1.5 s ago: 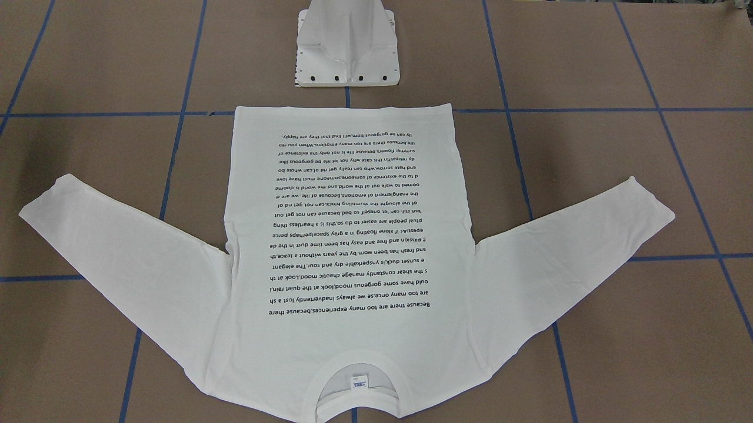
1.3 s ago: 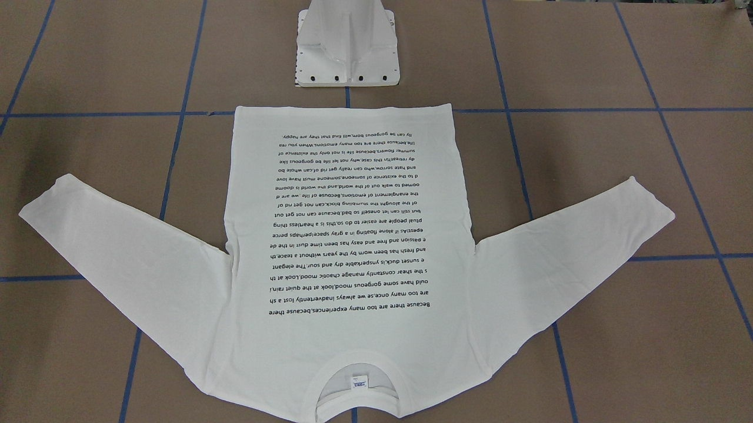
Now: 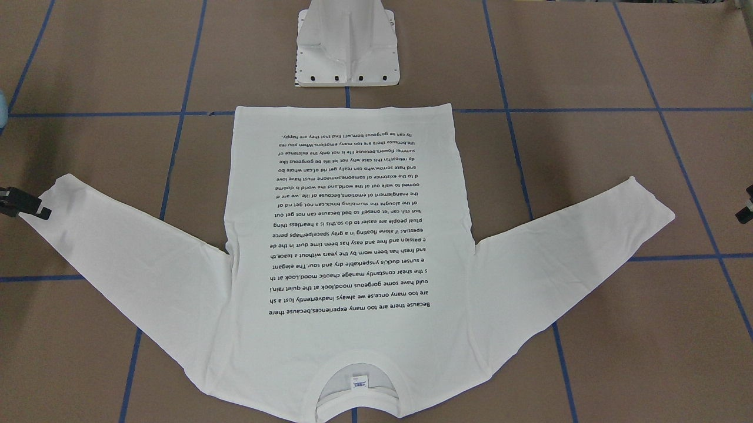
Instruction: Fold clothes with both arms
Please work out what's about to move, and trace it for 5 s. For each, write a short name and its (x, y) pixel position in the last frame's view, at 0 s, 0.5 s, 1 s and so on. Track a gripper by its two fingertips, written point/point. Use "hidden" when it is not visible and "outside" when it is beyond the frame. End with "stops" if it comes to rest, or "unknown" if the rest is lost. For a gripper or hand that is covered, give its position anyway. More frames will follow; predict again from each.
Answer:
white long-sleeve shirt: (348, 268) (348, 268) (348, 268) (348, 268) (349, 268) (349, 268) (355, 269) (368, 270) (373, 270) (378, 269) (380, 269)
robot's right gripper: (48, 216)/(18, 213) (42, 210)/(15, 207) (39, 207)/(18, 204) (40, 210)/(21, 207) (33, 211)/(26, 210) (38, 208)/(38, 208) (123, 242)/(122, 242) (281, 298)/(280, 298) (442, 279)/(441, 279) (479, 265)/(478, 265) (483, 262)/(481, 261)

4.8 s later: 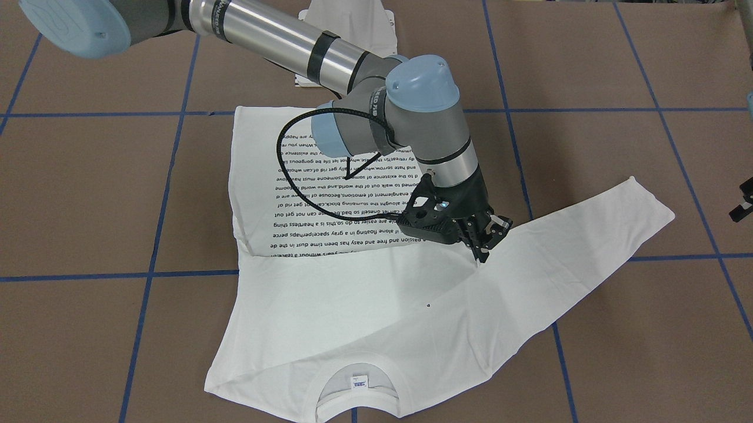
white long-sleeve shirt: (380, 269) (380, 269) (380, 269) (380, 269) (380, 269) (380, 269) (380, 269) (378, 270) (376, 270) (374, 270) (360, 269)
robot's left gripper: outside/(734, 219) outside/(722, 220) (729, 238)/(694, 228) (689, 226)/(661, 222) (689, 226)/(662, 223) (680, 223)/(655, 220) (680, 220)/(656, 217) (667, 217)/(664, 217) (632, 212)/(631, 212) (547, 231)/(547, 230) (396, 237)/(395, 237)
robot's right gripper: (483, 260)/(482, 260) (491, 266)/(470, 261) (485, 270)/(440, 258) (416, 288)/(375, 273) (401, 279)/(362, 266) (400, 278)/(361, 266) (401, 278)/(362, 265) (401, 277)/(362, 265) (367, 271)/(330, 259) (240, 274)/(208, 264) (185, 275)/(156, 267)

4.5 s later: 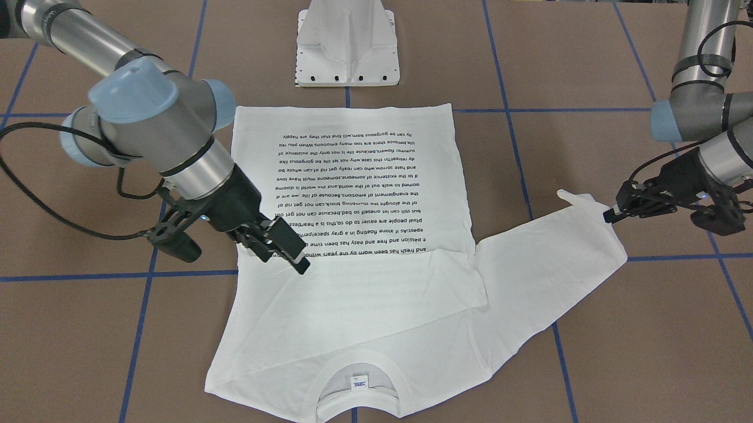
white long-sleeve shirt: (375, 270) (361, 269) (356, 268) (353, 267) stops
robot's left gripper: (555, 230)/(554, 230) (405, 236)/(404, 236) (290, 235)/(289, 235) (244, 223)/(243, 223) (244, 223)/(236, 221) (309, 206)/(277, 200) (395, 187)/(364, 179) (433, 200)/(401, 192) stops
robot's right gripper: (246, 274)/(214, 263) (186, 275)/(157, 267) (162, 275)/(133, 267) (153, 276)/(123, 269) (139, 274)/(111, 266) (170, 243)/(142, 236) (255, 163)/(225, 154) (276, 118)/(247, 106) (262, 116)/(237, 103) (259, 117)/(234, 103) (257, 120)/(233, 106)

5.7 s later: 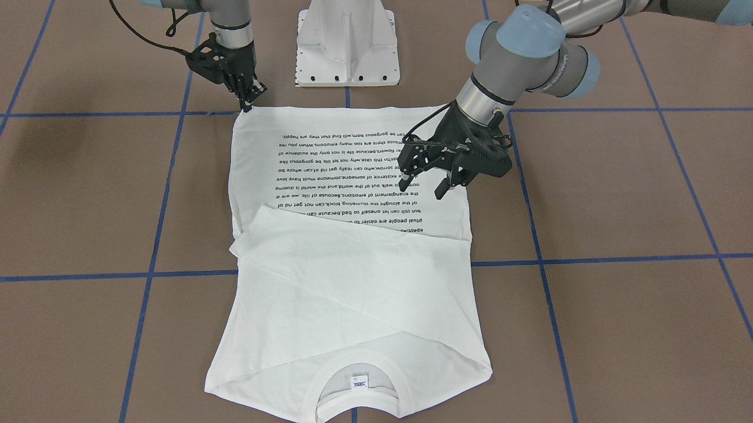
white long-sleeve shirt: (351, 266) (351, 266) (351, 266) (351, 266) (351, 266) (351, 258) (352, 244) (352, 246) (352, 262) (352, 277) (353, 285)
robot's left gripper: (435, 198)/(402, 191) (447, 184)/(417, 183) (456, 127)/(431, 129) (456, 110)/(433, 114) (453, 110)/(437, 113) (442, 108)/(442, 108) (430, 67)/(430, 67) (426, 49)/(426, 49) (445, 129)/(445, 129) (481, 220)/(481, 220) (485, 288)/(485, 288)
robot's right gripper: (248, 112)/(246, 111) (250, 105)/(250, 104) (251, 104)/(250, 103) (252, 104)/(251, 103) (253, 102)/(252, 102) (254, 101)/(253, 100) (244, 80)/(243, 80) (244, 77)/(243, 77) (236, 152)/(235, 152) (206, 243)/(205, 243) (213, 314)/(212, 313)

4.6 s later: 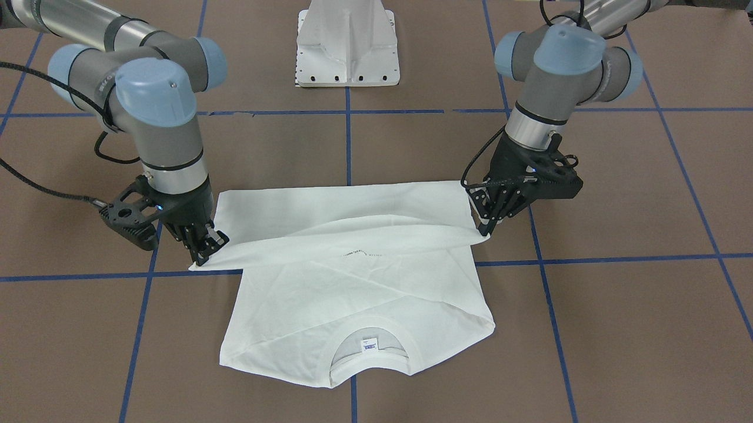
white long-sleeve shirt: (352, 281) (354, 286) (358, 292) (362, 297) (362, 297) (362, 297) (362, 297) (362, 297) (362, 297) (361, 296) (344, 263)
robot's left gripper: (483, 236)/(483, 236) (487, 294)/(487, 294) (499, 307)/(499, 307) (515, 312)/(504, 314) (531, 317)/(512, 319) (531, 317)/(511, 320) (532, 316)/(510, 319) (532, 316)/(510, 319) (532, 317)/(510, 319) (531, 317)/(509, 319) (509, 296)/(487, 297)
robot's right gripper: (202, 262)/(201, 261) (218, 322)/(217, 321) (223, 339)/(222, 338) (226, 343)/(223, 342) (230, 355)/(201, 334) (246, 293)/(219, 271) (254, 244)/(230, 224) (258, 232)/(234, 213) (251, 230)/(240, 221) (246, 218)/(245, 217) (254, 148)/(252, 147)

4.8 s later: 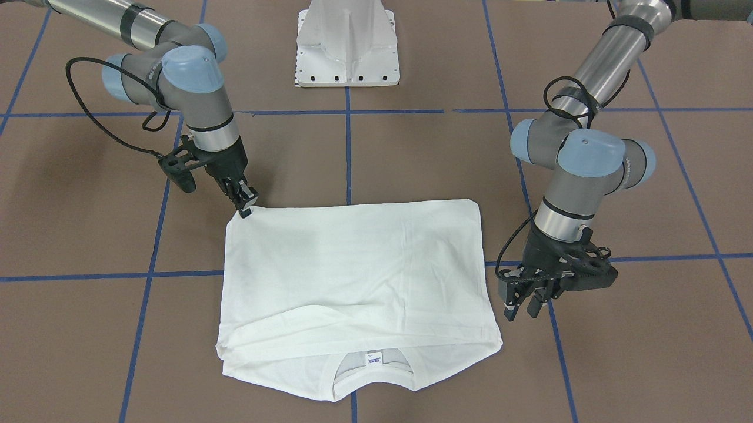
white long-sleeve shirt: (360, 295) (327, 231) (295, 169) (295, 164) (295, 160) (301, 168) (308, 175) (317, 188) (333, 214) (348, 241) (352, 247)
robot's left gripper: (525, 313)/(503, 315) (487, 263)/(467, 263) (454, 182)/(436, 183) (431, 142)/(409, 146) (418, 147)/(397, 151) (415, 153)/(399, 157) (418, 171)/(416, 171) (438, 210)/(438, 210) (435, 306)/(435, 306) (434, 338)/(429, 340) (475, 290)/(453, 290)
robot's right gripper: (248, 191)/(247, 190) (252, 106)/(251, 105) (258, 58)/(256, 58) (261, 47)/(258, 46) (269, 55)/(247, 44) (271, 60)/(241, 44) (271, 60)/(240, 43) (269, 64)/(239, 47) (277, 91)/(247, 75) (294, 129)/(262, 113) (314, 148)/(276, 138)

